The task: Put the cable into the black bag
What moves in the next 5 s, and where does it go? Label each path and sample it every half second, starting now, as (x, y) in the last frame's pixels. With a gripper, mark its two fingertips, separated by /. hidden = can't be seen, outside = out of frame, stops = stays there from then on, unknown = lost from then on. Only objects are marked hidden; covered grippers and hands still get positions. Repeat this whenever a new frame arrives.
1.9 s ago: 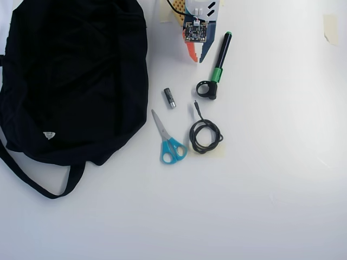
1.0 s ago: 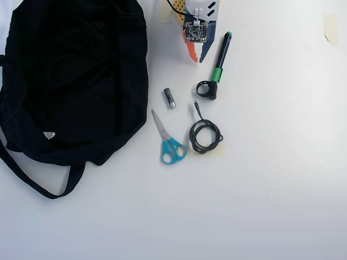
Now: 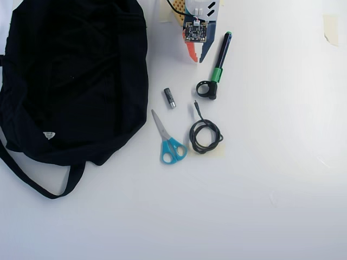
gripper: (202, 64)/(202, 64) (202, 64)/(202, 64) (205, 75)/(205, 75) (211, 84)/(211, 84) (218, 102)/(218, 102) (223, 141)/(223, 141) (204, 149)/(204, 149) (205, 149)/(205, 149) (202, 144)/(202, 144) (207, 107)/(207, 107) (213, 92)/(213, 92)

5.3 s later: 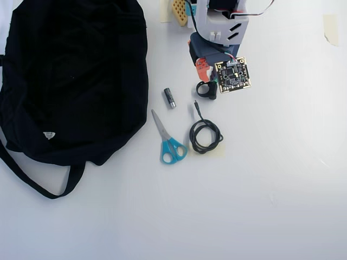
coiled black cable: (205, 133) (205, 133) (205, 133) (205, 133) (205, 133) (205, 133) (205, 133) (205, 133) (212, 132) (218, 131) (229, 119)
gripper: (213, 92)/(213, 92) (212, 106)/(201, 116) (213, 120)/(200, 132) (219, 135)/(206, 146) (217, 137)/(203, 147) (207, 138)/(185, 151) (206, 142)/(185, 155) (208, 143)/(194, 152) (208, 142)/(208, 143) (214, 140)/(214, 140) (223, 124)/(223, 124)

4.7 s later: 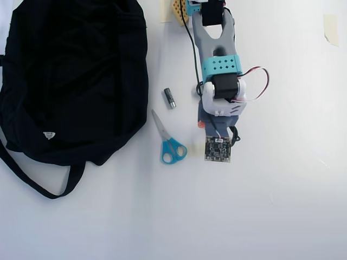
coiled black cable: (221, 131) (234, 110) (232, 79) (202, 74) (155, 81) (110, 67) (100, 64) (90, 62) (84, 61) stops
gripper: (219, 136)/(219, 137) (225, 118)/(225, 118) (221, 89)/(221, 89) (194, 81)/(194, 81) (151, 90)/(150, 90) (93, 69)/(93, 69) (84, 68)/(69, 58) (192, 87)/(192, 87) (205, 69)/(205, 69) (208, 65)/(208, 65) (206, 64)/(205, 64)

